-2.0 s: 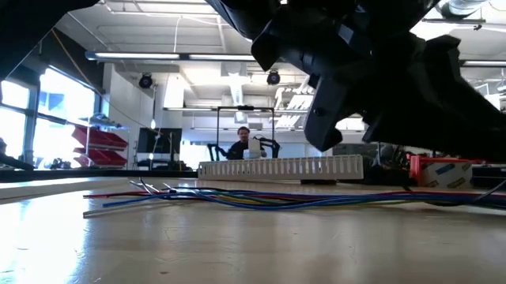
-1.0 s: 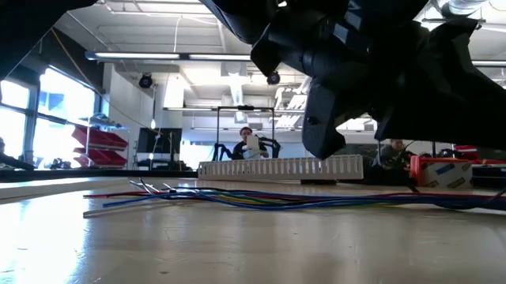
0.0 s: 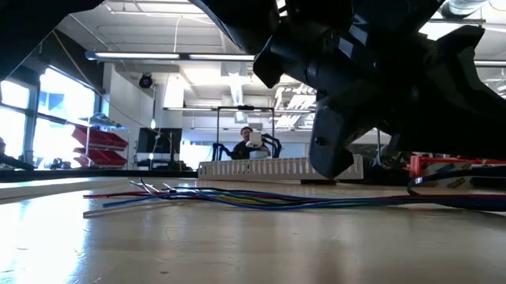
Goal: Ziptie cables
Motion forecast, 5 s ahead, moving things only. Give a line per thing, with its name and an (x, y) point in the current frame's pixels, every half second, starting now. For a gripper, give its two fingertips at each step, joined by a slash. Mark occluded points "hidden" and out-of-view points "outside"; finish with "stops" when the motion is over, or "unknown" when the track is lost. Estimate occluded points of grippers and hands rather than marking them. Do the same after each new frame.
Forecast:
bundle of multicolored wires: (315, 201) (318, 201) (318, 201) (318, 201) (315, 201) (268, 208) (254, 210) stops
black zip tie: (471, 182) (483, 180) (486, 174) (486, 174) (488, 168) (439, 164) (428, 163) (431, 162) (431, 162) (428, 160) (414, 156)
robot's left gripper: outside outside (472, 134)/(472, 134) (355, 128)/(355, 128) (284, 231)/(284, 231) (243, 255)/(243, 255) (298, 109)/(298, 109) (389, 92)/(386, 90) (461, 70)/(457, 69) (453, 87)/(445, 94) (450, 123)/(445, 131)
robot's right gripper: outside outside outside outside outside (436, 193)/(429, 187) (466, 156)/(459, 152) outside outside (487, 192)/(487, 192) (455, 139)/(455, 139)

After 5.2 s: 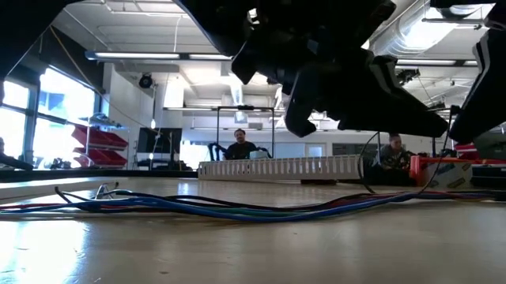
black zip tie: (408, 155) (413, 138) (417, 137) (414, 142) (439, 152) (444, 157) (432, 156) (416, 157) (407, 158) stops
robot's left gripper: (444, 130)/(444, 131) (432, 114)/(432, 114) (436, 112)/(436, 112) (432, 118)/(430, 119) (473, 112)/(468, 121) (492, 112)/(491, 115) (484, 125)/(484, 125) (465, 142)/(465, 142) (457, 150)/(457, 150) stops
robot's right gripper: (454, 140)/(453, 140) outside/(493, 99) (454, 90)/(449, 92) (470, 97)/(470, 97) (479, 112)/(479, 112) (478, 110)/(478, 110) outside outside (500, 145)/(481, 142) (468, 142)/(467, 142) outside

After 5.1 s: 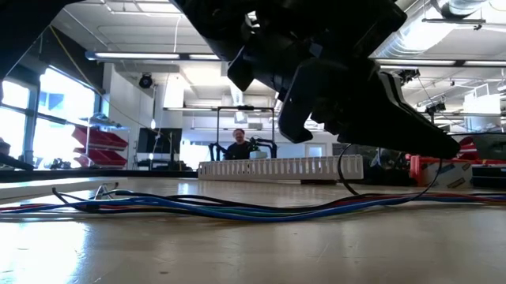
black zip tie: (403, 159) (405, 158) (404, 158) (399, 161) (400, 161) (400, 160) (401, 160) (417, 164) (424, 166) stops
robot's left gripper: (458, 151)/(458, 151) (460, 148)/(460, 149) (457, 151)/(457, 152) (451, 157)/(451, 157) (453, 157)/(453, 157) (456, 155)/(456, 155) (455, 156)/(455, 156) (452, 160)/(452, 160) stops
robot's right gripper: outside outside (482, 88)/(463, 93) (484, 156)/(467, 149) (458, 152)/(457, 151) (493, 156)/(477, 148) (469, 164)/(466, 162) outside outside (467, 130)/(456, 123) (478, 149)/(468, 143)

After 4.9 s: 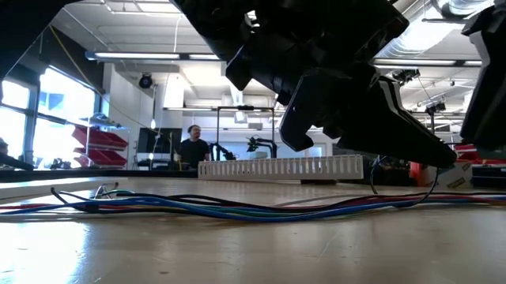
black zip tie: (425, 166) (426, 166) (459, 159) (451, 162) (450, 160) (451, 161) (459, 162) (459, 165) (432, 177) (419, 189) (419, 189)
robot's left gripper: (451, 160)/(451, 160) (454, 160)/(454, 160) (453, 162)/(453, 162) (448, 166)/(448, 166) (448, 165)/(448, 166) (447, 167)/(447, 167) (447, 167)/(447, 167) (445, 169)/(445, 169) (423, 177)/(422, 181) (377, 92)/(370, 96) (279, 95)/(275, 95)
robot's right gripper: (479, 146)/(468, 139) (486, 154)/(486, 153) outside outside outside (476, 166)/(467, 157) (489, 165)/(489, 165) outside outside outside outside/(483, 3)

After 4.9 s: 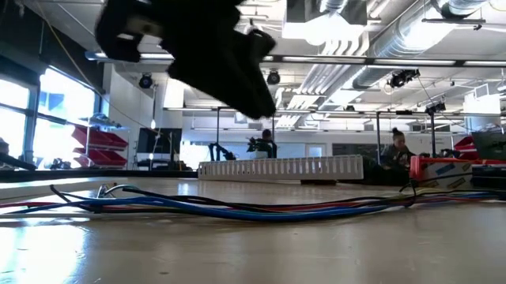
black zip tie: (419, 189) (419, 189) (419, 190) (417, 192) (413, 194) (410, 196) (411, 196) (423, 200) (422, 200) (419, 199) (412, 199)
robot's left gripper: (277, 116)/(270, 117) (336, 102)/(333, 100) (408, 164)/(407, 167) (412, 174)/(411, 179) (418, 172)/(417, 178) (409, 194)/(404, 200) (407, 198)/(406, 198) (412, 201)/(412, 201) (412, 202)/(412, 202) (412, 190)/(405, 195) (412, 194)/(409, 201)
robot's right gripper: outside (473, 168)/(472, 157) (447, 182)/(447, 178) (444, 181)/(444, 181) (439, 182)/(439, 182) (440, 184)/(440, 184) (441, 184)/(441, 184) (442, 197)/(440, 189) (438, 209)/(437, 207) (438, 209)/(438, 209) (424, 199)/(424, 199)

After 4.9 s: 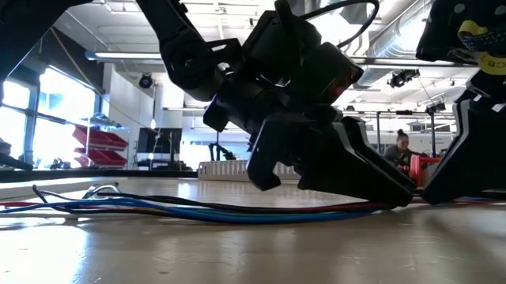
bundle of multicolored wires: (247, 214) (246, 213) (248, 214) (248, 215) (248, 215) (247, 215) (246, 213) (246, 213) (246, 213) (250, 212) (267, 209)
black zip tie: (412, 199) (410, 198) (415, 202) (417, 204) (415, 202) (413, 200) (404, 198) (401, 196) stops
robot's left gripper: (412, 194)/(409, 202) (410, 197)/(410, 197) (418, 200)/(418, 201) (419, 201)/(419, 201) (413, 206)/(413, 206) (411, 206)/(411, 206) (405, 141)/(404, 148) (258, 95)/(251, 96) (102, 148)/(84, 150) (101, 199)/(83, 203) (153, 151)/(153, 151)
robot's right gripper: (424, 199)/(424, 199) (425, 200)/(425, 200) (427, 208)/(425, 202) (432, 210)/(432, 209) outside outside outside/(502, 130) (425, 46)/(424, 67) (342, 111)/(353, 120) (333, 121)/(343, 131) (334, 81)/(345, 96)

